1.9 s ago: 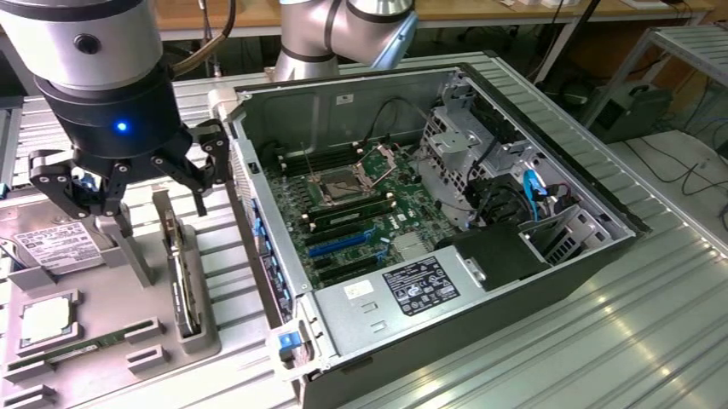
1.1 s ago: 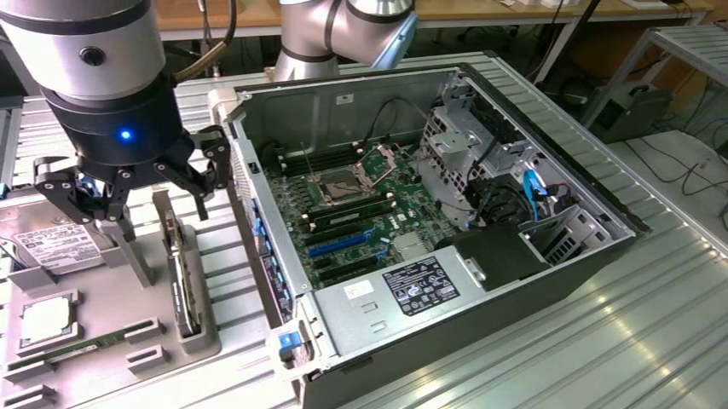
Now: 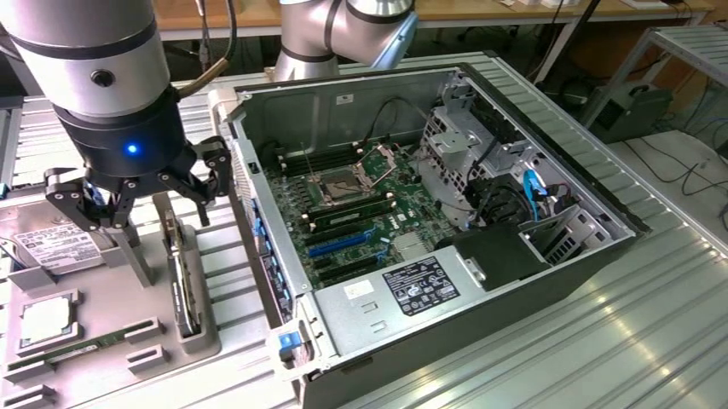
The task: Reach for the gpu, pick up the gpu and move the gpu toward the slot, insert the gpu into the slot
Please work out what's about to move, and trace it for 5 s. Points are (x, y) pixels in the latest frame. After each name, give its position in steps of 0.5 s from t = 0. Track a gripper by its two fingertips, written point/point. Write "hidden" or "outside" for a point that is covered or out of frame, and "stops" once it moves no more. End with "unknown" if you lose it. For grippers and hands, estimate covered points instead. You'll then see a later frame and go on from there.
gripper: (201, 221)/(139, 239) (202, 223)/(140, 241) (203, 226)/(141, 244) (202, 227)/(141, 245) (201, 228)/(140, 246) (198, 231)/(137, 249) (199, 234)/(139, 252) (200, 237)/(140, 255) (200, 240)/(141, 258) (198, 242)/(139, 261) (199, 246)/(141, 264)

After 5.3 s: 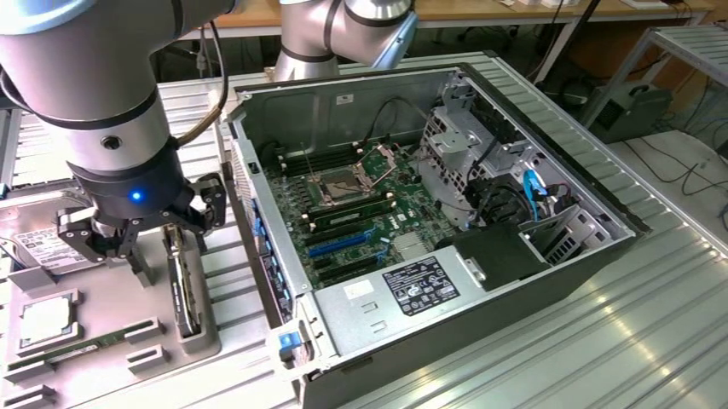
gripper: (199, 247)/(142, 266) (200, 249)/(142, 267) (199, 250)/(142, 268) (199, 249)/(142, 267) (200, 252)/(143, 270) (201, 255)/(145, 273) (201, 257)/(145, 275) (201, 259)/(147, 277) (203, 266)/(149, 284) (204, 270)/(150, 288) (197, 283)/(167, 292)

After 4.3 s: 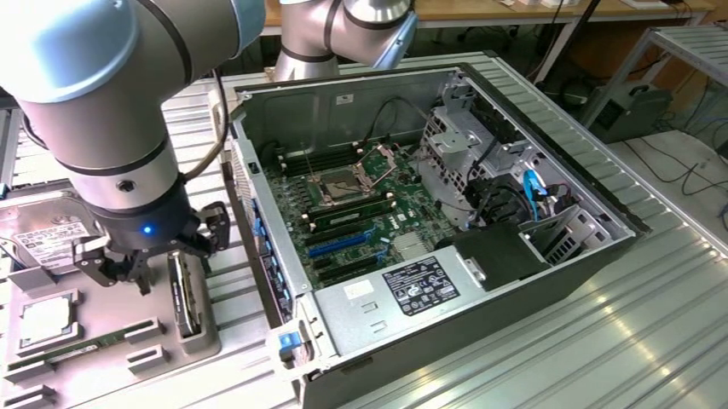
graphics card (GPU): (180, 269) (177, 268) (174, 266) (172, 264) (169, 263) (166, 258) (164, 252) (160, 246) (157, 240) (153, 234) (149, 226)
gripper: (204, 269)/(149, 287) (207, 276)/(154, 293) (191, 287)/(174, 291) (185, 275)/(169, 280) (183, 268)/(165, 273) (181, 263)/(163, 268) (179, 258)/(161, 263) (176, 253)/(158, 258) (174, 248)/(155, 253) (172, 243)/(153, 248) (169, 234)/(148, 239)

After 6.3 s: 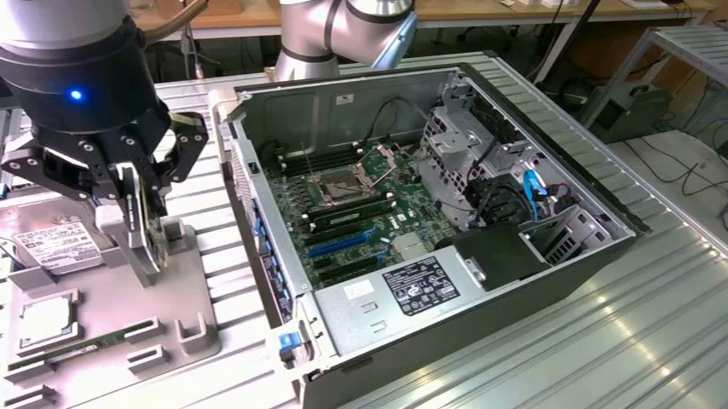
graphics card (GPU): (140, 206) (135, 195) (130, 185) (125, 177) (123, 172) (127, 171) (135, 170) (148, 167) (162, 165) (176, 162) (191, 159)
gripper: (159, 211)/(137, 216) (155, 203)/(133, 207) (151, 193)/(128, 198) (147, 182)/(123, 187) (145, 178)/(121, 183) (147, 178)/(122, 182) (156, 176)/(132, 181) (167, 174)/(143, 178) (179, 172)/(156, 176) (191, 170)/(168, 174) (205, 167)/(183, 171)

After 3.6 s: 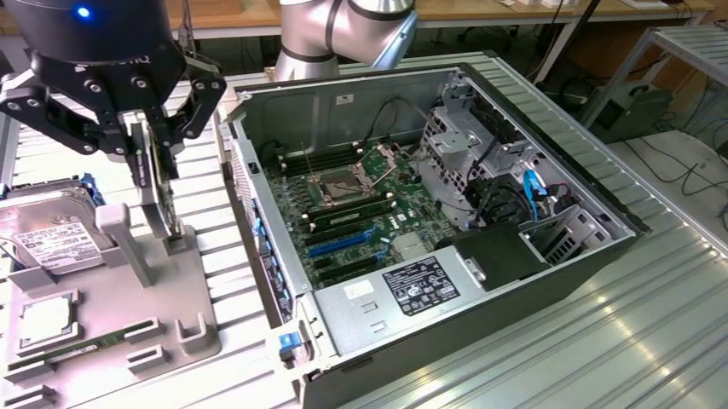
graphics card (GPU): (150, 167) (165, 164) (179, 161) (194, 158) (211, 155) (231, 152) (248, 148) (262, 145) (276, 143) (289, 140) (303, 138)
gripper: (169, 174)/(146, 178) (182, 171)/(159, 176) (193, 169)/(171, 173) (208, 166)/(186, 170) (225, 163)/(203, 167) (240, 160)/(219, 164) (257, 157)/(237, 161) (273, 154)/(254, 158) (286, 152)/(267, 155) (295, 150)/(276, 153) (308, 148)/(290, 151)

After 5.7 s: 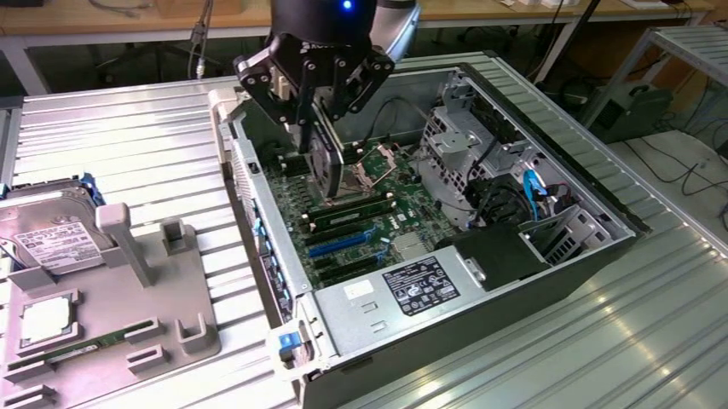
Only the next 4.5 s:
graphics card (GPU): (316, 136) (331, 133) (343, 131) (354, 130) (366, 127) (378, 125) (393, 123) (408, 121) (423, 119) (436, 117)
gripper: (323, 145)/(306, 148) (333, 143)/(316, 146) (343, 141)/(326, 144) (354, 139)/(338, 143) (364, 138)/(348, 141) (377, 135)/(362, 138) (391, 133)/(376, 136) (408, 130)/(393, 133) (422, 128)/(408, 131) (433, 126)/(420, 129)

